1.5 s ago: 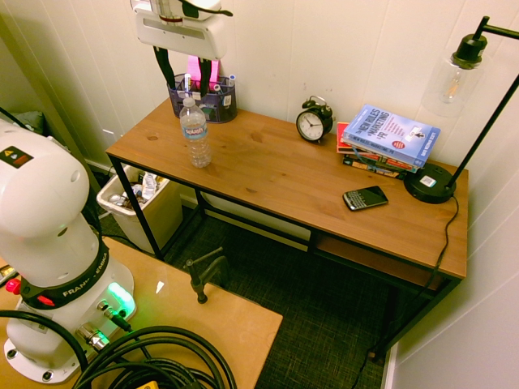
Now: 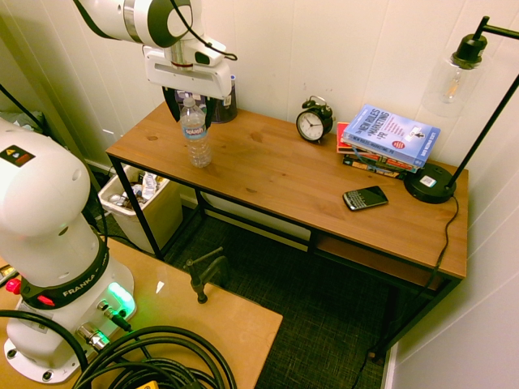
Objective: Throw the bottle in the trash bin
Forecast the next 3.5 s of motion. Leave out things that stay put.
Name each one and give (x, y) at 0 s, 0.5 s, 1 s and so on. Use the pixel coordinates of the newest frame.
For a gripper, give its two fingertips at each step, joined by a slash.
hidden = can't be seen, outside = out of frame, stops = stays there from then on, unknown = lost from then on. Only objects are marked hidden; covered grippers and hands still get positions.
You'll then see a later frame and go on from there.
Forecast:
clear plastic water bottle: (195, 134) (197, 133) (200, 133) (181, 127) (124, 109) (98, 117) (95, 121) (102, 126)
robot gripper: (178, 122)/(207, 128) (185, 124)/(207, 130) (189, 125)/(207, 130) (169, 119)/(187, 123) (110, 101)/(130, 103) (85, 108)/(104, 110) (83, 110)/(101, 114) (85, 108)/(107, 111)

